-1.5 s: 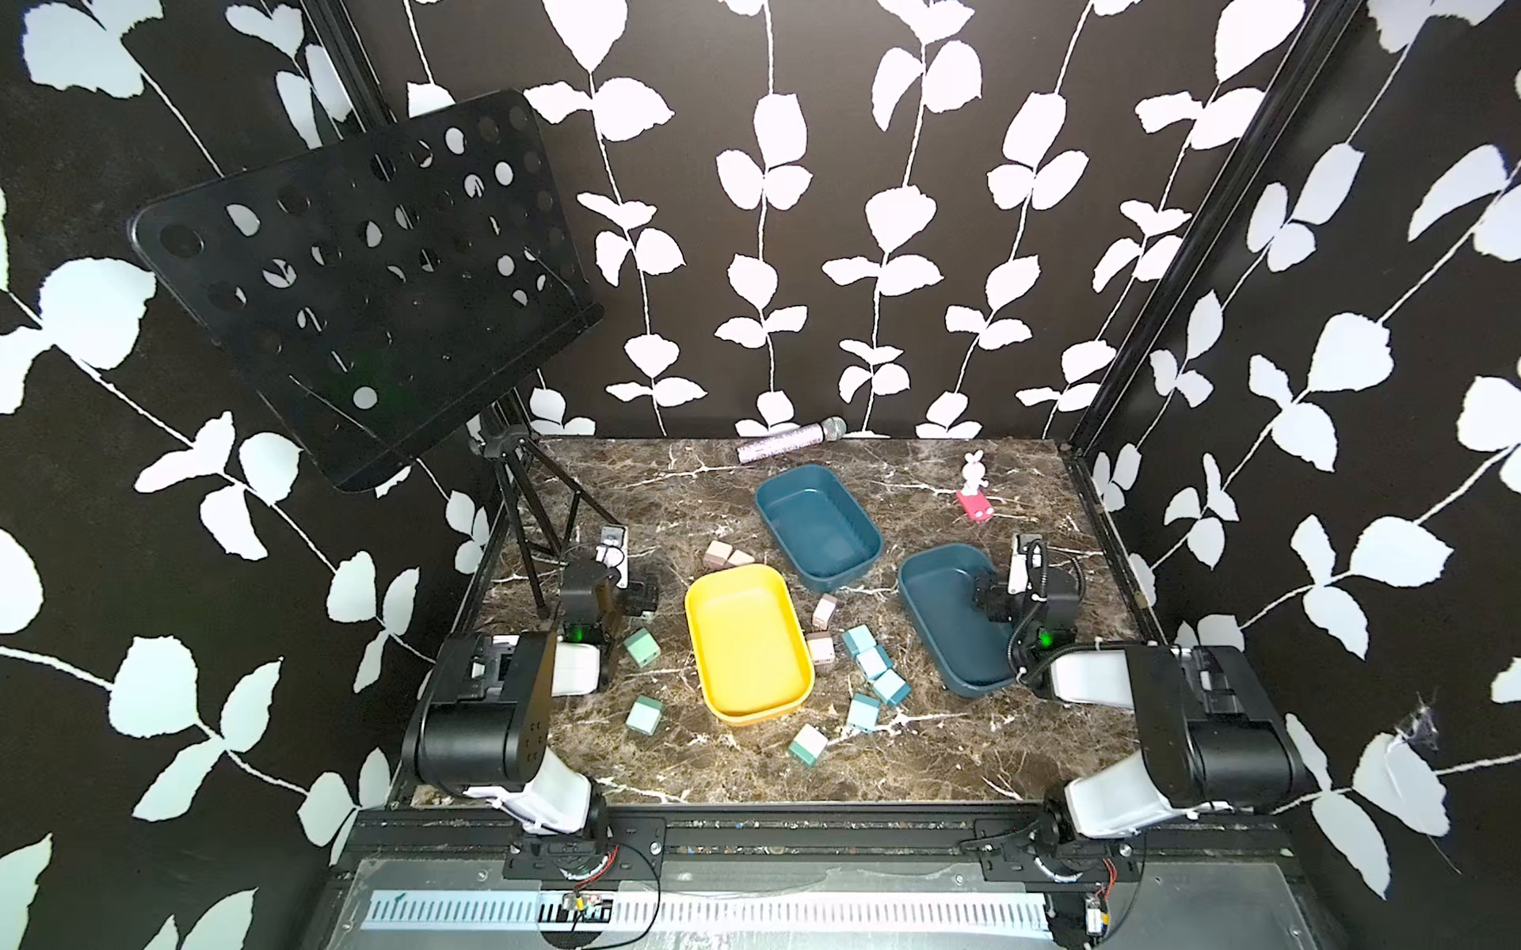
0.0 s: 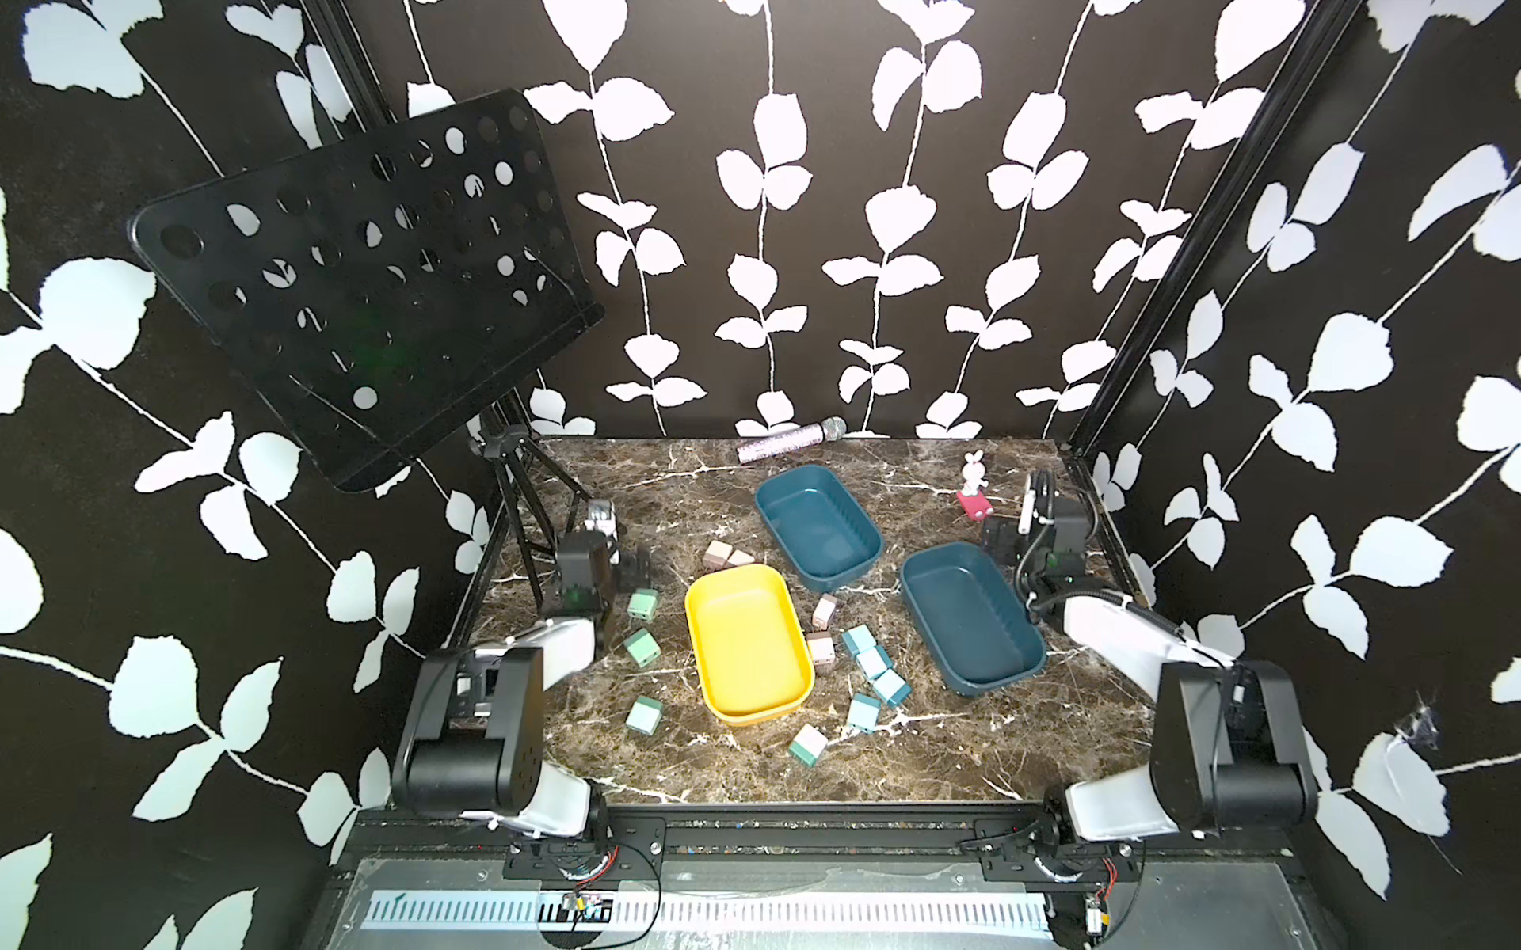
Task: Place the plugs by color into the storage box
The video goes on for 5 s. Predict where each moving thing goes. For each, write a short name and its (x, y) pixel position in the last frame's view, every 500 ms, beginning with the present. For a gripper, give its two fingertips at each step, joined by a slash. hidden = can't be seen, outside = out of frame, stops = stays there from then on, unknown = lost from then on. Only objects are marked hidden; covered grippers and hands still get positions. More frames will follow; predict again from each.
robot's left gripper: (581, 548)/(636, 547) (571, 571)/(629, 556) (604, 601)/(651, 590) (628, 611)/(668, 603) (638, 612)/(666, 606) (633, 608)/(661, 601) (635, 601)/(671, 593) (644, 613)/(668, 608) (636, 603)/(659, 599) (678, 574)/(702, 569) (729, 607)/(751, 602)
robot's right gripper: (991, 519)/(1050, 524) (915, 528)/(971, 527) (888, 566)/(942, 567) (885, 574)/(939, 575) (884, 575)/(937, 576) (882, 578)/(936, 579) stops

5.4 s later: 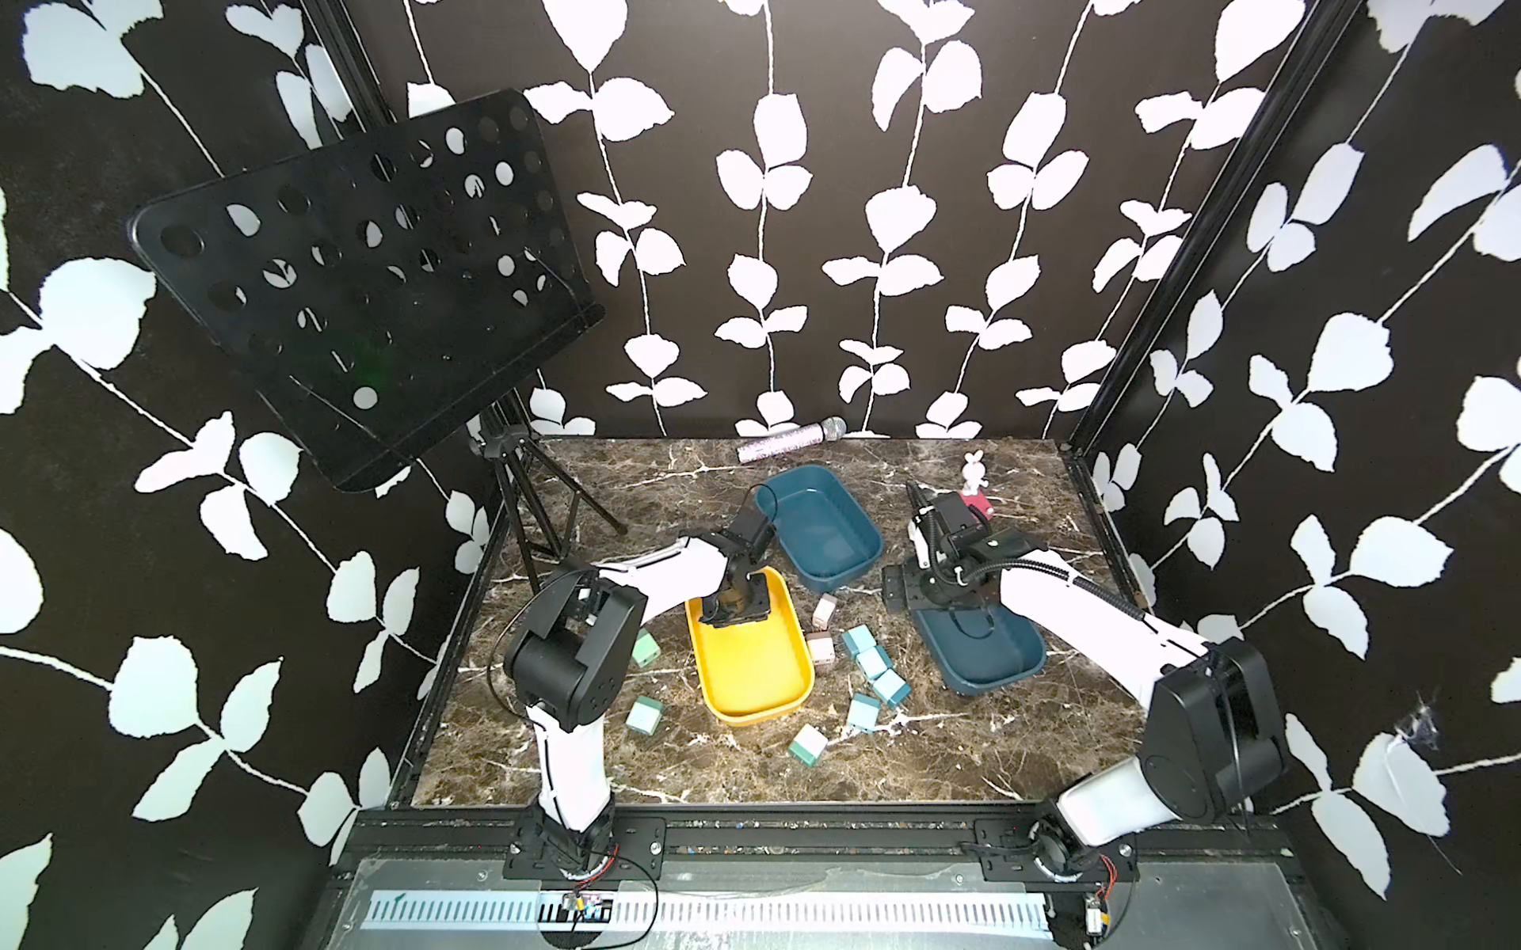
green plug: (642, 646) (642, 646) (642, 646) (642, 646) (642, 646) (643, 649) (644, 651) (643, 651) (640, 628) (679, 601) (708, 612)
robot's left gripper: (735, 619)/(756, 615) (730, 614)/(773, 606) (668, 591)/(719, 574) (634, 647)/(684, 623) (631, 648)/(677, 622) (609, 646)/(653, 618) (623, 663)/(660, 637) (631, 658)/(652, 645) (625, 634)/(647, 621) (670, 584)/(693, 574) (697, 611)/(718, 602)
robot's right gripper: (885, 596)/(939, 596) (887, 600)/(941, 600) (885, 601)/(939, 601) (883, 604)/(937, 604) (886, 608)/(940, 608) (886, 608)/(940, 608) (889, 617)/(944, 617) (897, 595)/(954, 595) (911, 585)/(968, 590) (911, 607)/(966, 619) (913, 617)/(968, 629)

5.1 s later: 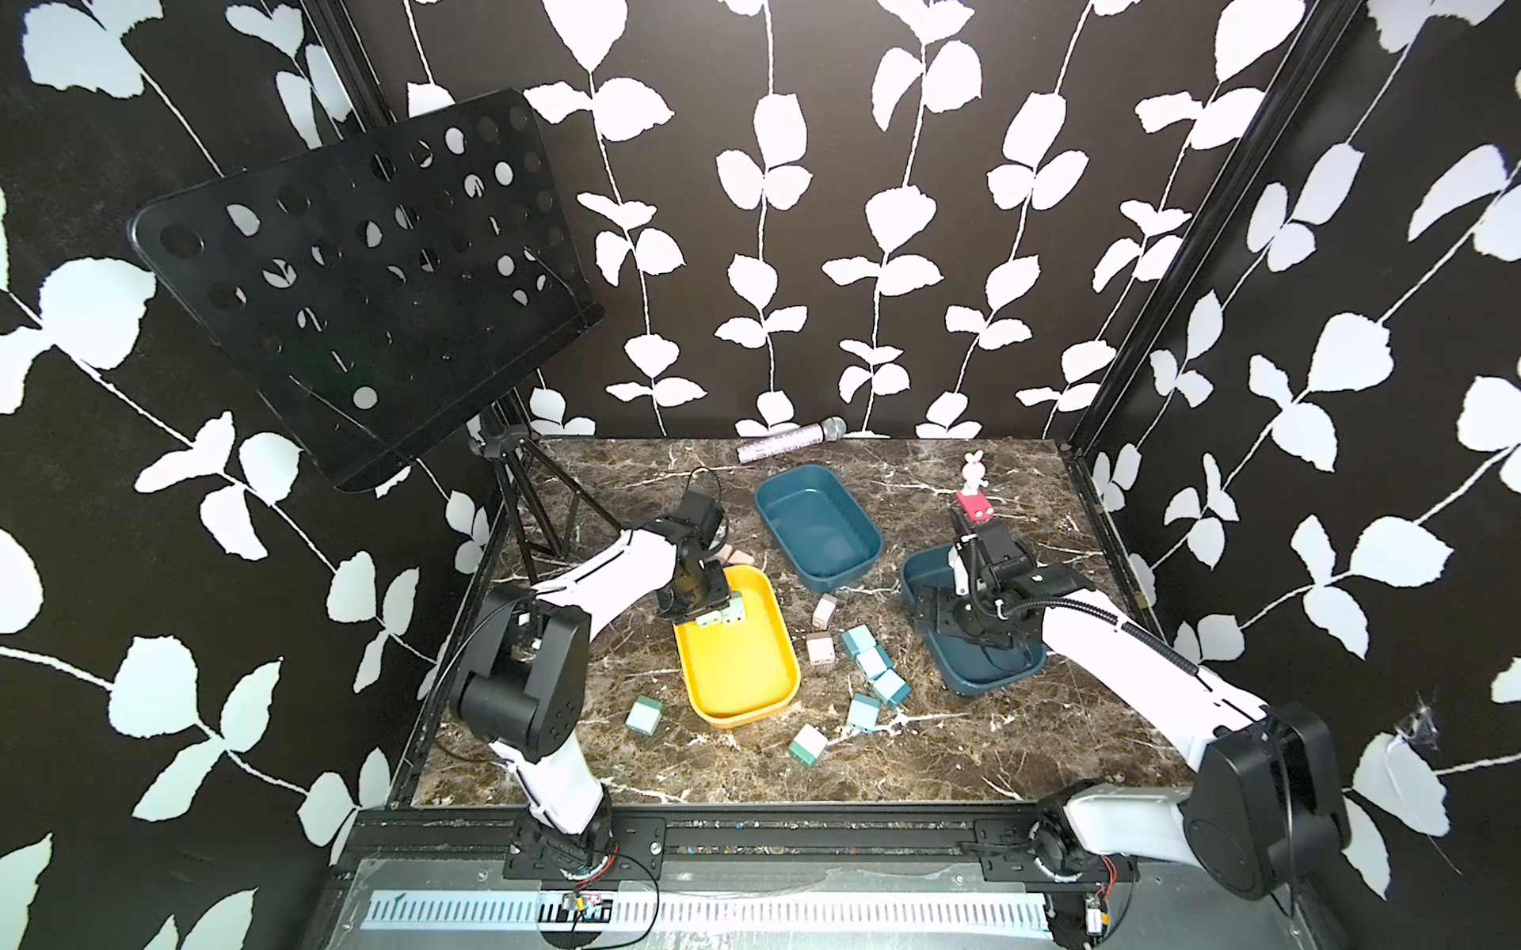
green plug: (644, 715) (644, 715) (644, 715) (644, 715) hidden hidden (639, 720) (637, 715) (632, 705) (674, 676) (717, 646)
robot's left gripper: (696, 616)/(718, 608) (691, 631)/(718, 621) (680, 605)/(720, 590) (615, 687)/(661, 667) (620, 737)/(670, 713) (623, 737)/(665, 714) (618, 729)/(655, 707) (626, 730)/(650, 715) (618, 711)/(642, 698) (634, 633)/(658, 622) (719, 614)/(742, 607)

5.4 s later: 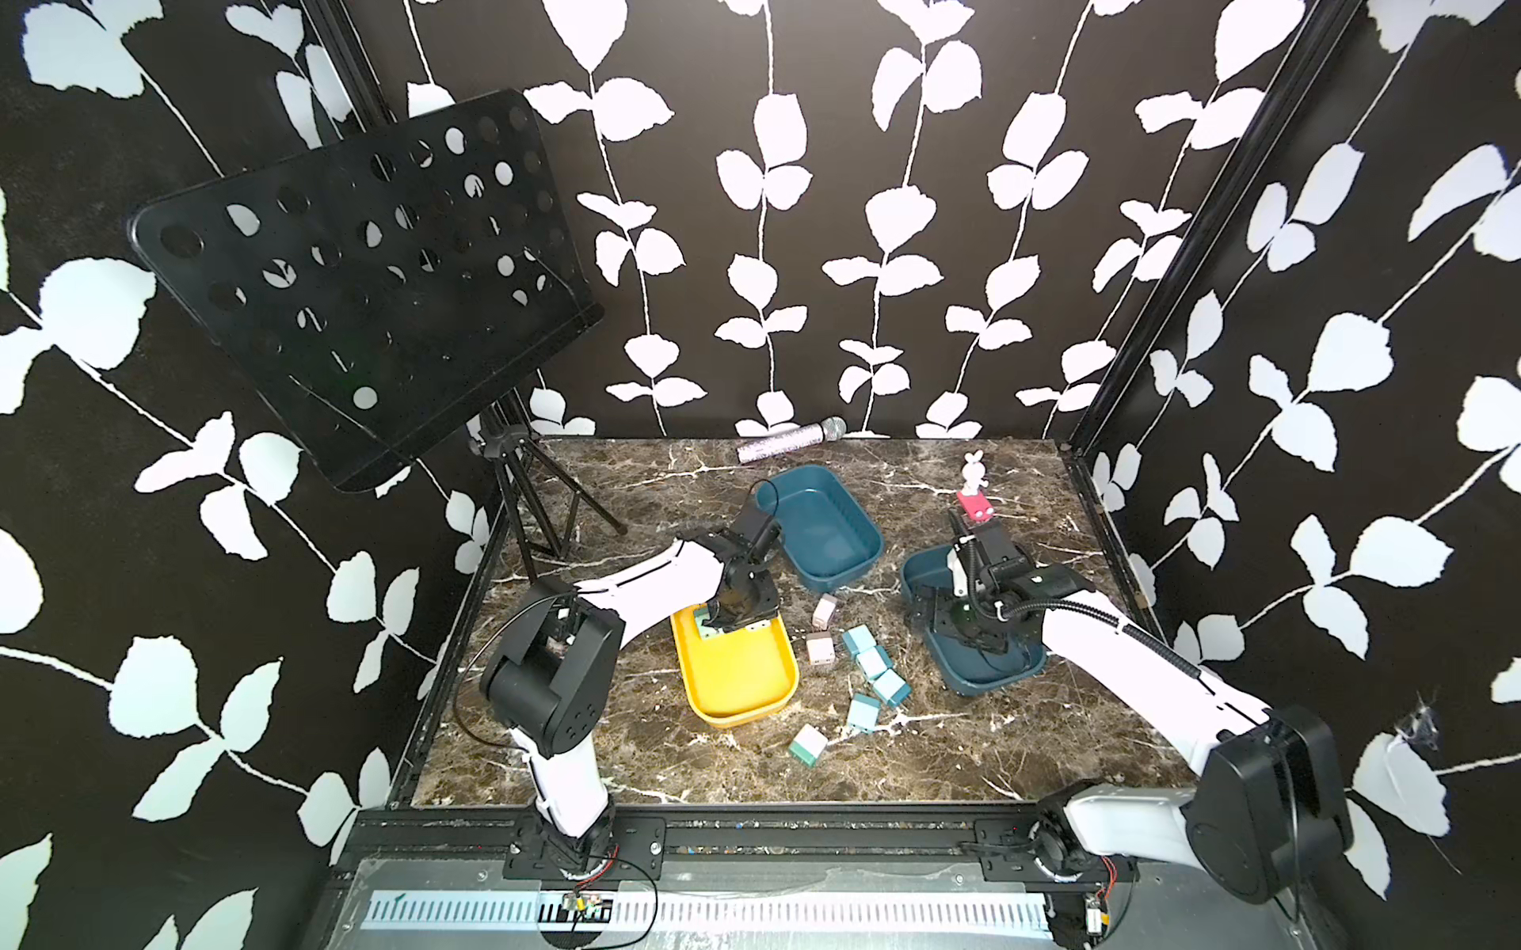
robot's left gripper: (746, 622)/(768, 614) (747, 625)/(768, 617) (748, 640)/(770, 634) (748, 652)/(771, 645) (732, 642)/(776, 634) (811, 635)/(857, 634) (824, 688)/(866, 688) (800, 721)/(842, 736) (792, 737)/(827, 756) (807, 742)/(828, 756) (836, 686)/(859, 698)
robot's right gripper: (907, 619)/(960, 635) (907, 618)/(961, 635) (907, 618)/(960, 635) (908, 626)/(962, 642) (910, 629)/(964, 645) (913, 628)/(967, 644) (924, 651)/(979, 667) stops

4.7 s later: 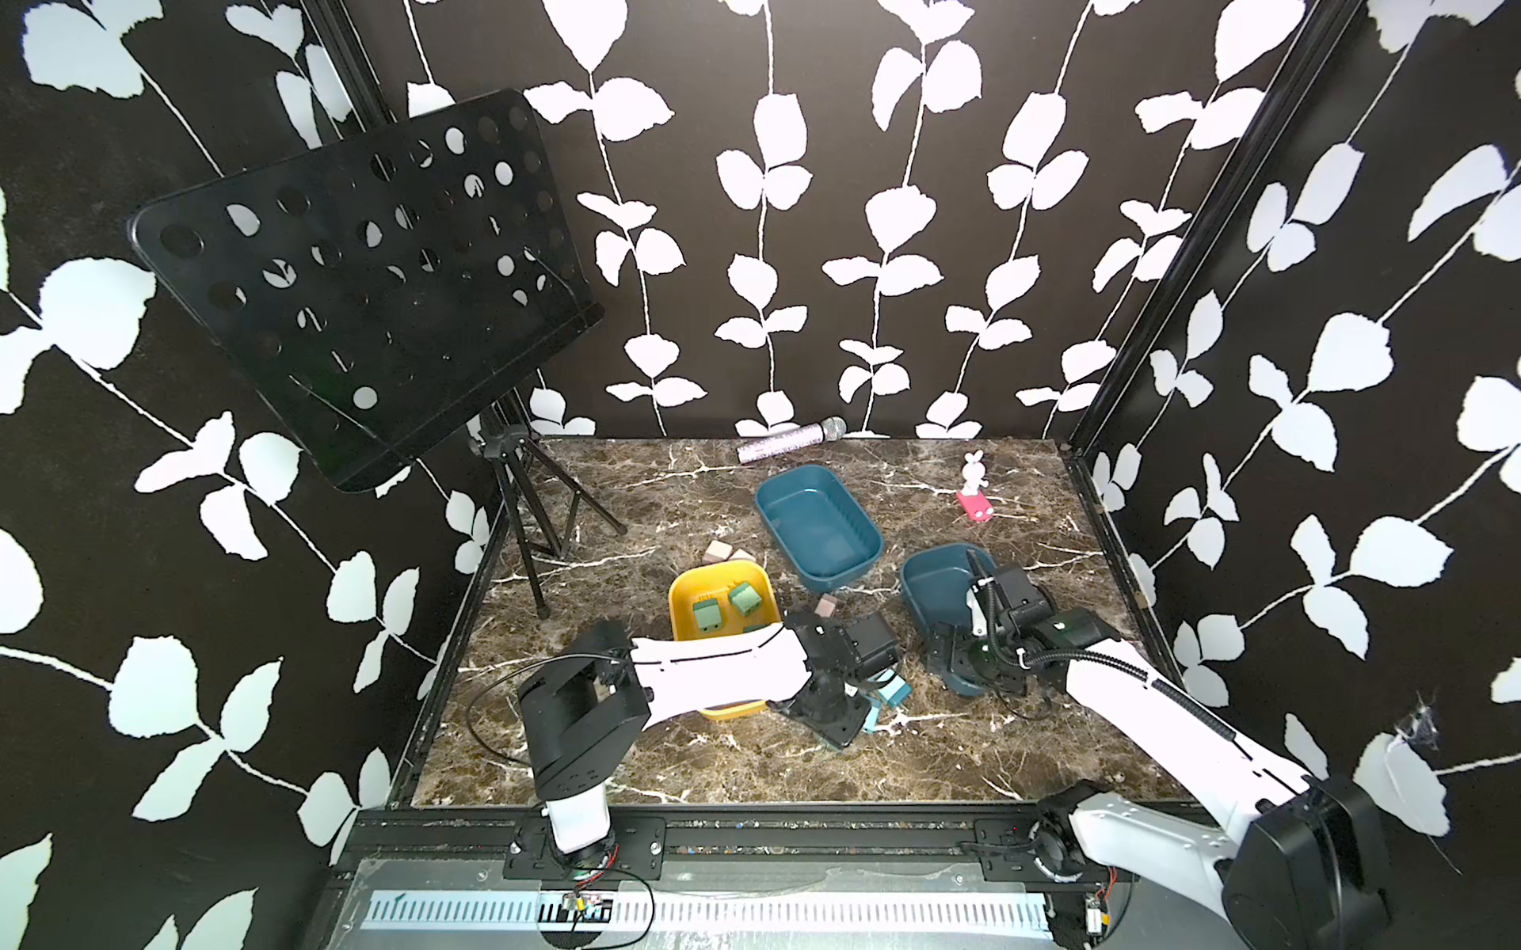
blue plug: (863, 710) (863, 710) (863, 710) (863, 710) (863, 710) (863, 710) (863, 710) (860, 711) (856, 714) (848, 701) (871, 639)
robot's left gripper: (824, 721)/(845, 735) (781, 643)/(804, 649) (701, 662)/(724, 664) (687, 664)/(724, 665) (691, 619)/(734, 608) (687, 642)/(729, 628) (689, 646)/(731, 633) (693, 646)/(735, 634) (700, 649)/(740, 637) stops
robot's right gripper: (923, 655)/(978, 675) (920, 651)/(974, 670) (917, 648)/(971, 667) (912, 647)/(965, 662) (863, 695)/(912, 678) (837, 694)/(884, 675) (844, 697)/(899, 696) (834, 699)/(882, 705) (828, 710)/(870, 721) (838, 715)/(861, 720) (855, 607)/(876, 615)

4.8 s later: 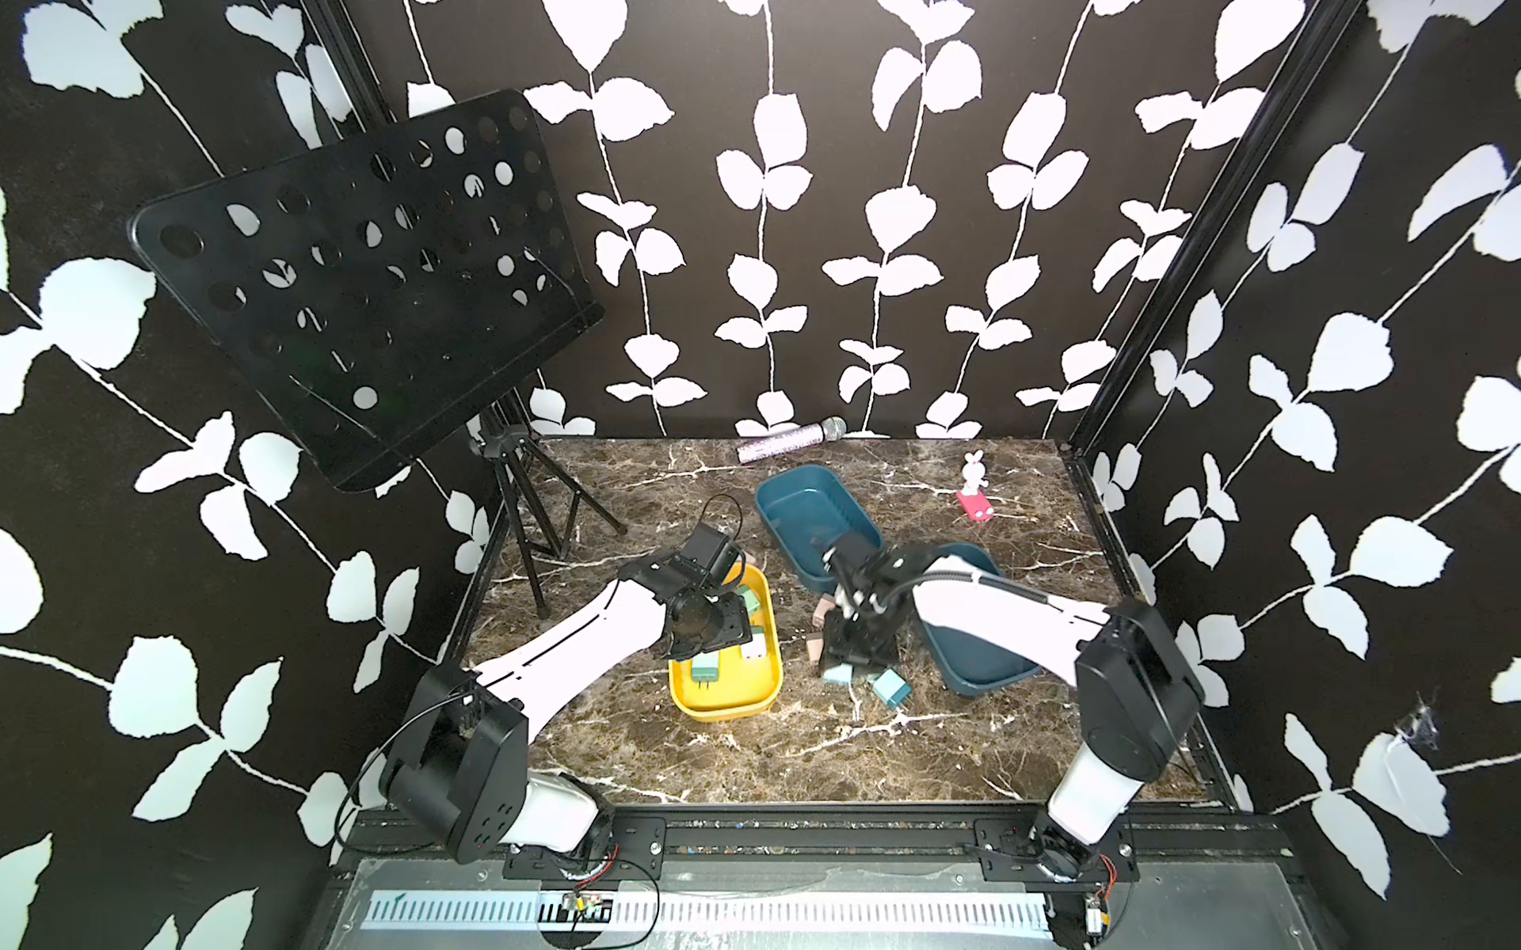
blue plug: (837, 670) (941, 577) (939, 594) (936, 596) hidden hidden hidden hidden hidden (936, 596) (943, 591)
blue plug: (891, 689) (891, 689) (891, 689) (891, 689) (891, 689) (891, 689) (892, 689) (902, 680) (932, 625) (972, 598) (979, 598)
robot's left gripper: (706, 644)/(744, 633) (709, 638)/(747, 627) (715, 631)/(753, 619) (717, 621)/(754, 610) (723, 619)/(760, 607) stops
robot's right gripper: (825, 666)/(847, 672) (925, 574)/(946, 580) (925, 594)/(946, 596) (918, 595)/(957, 600) (886, 637)/(930, 655) (859, 670)/(903, 679) (866, 685)/(906, 675) (875, 693)/(896, 684) (866, 645)/(886, 638) (956, 594)/(977, 595) (962, 592)/(983, 594)

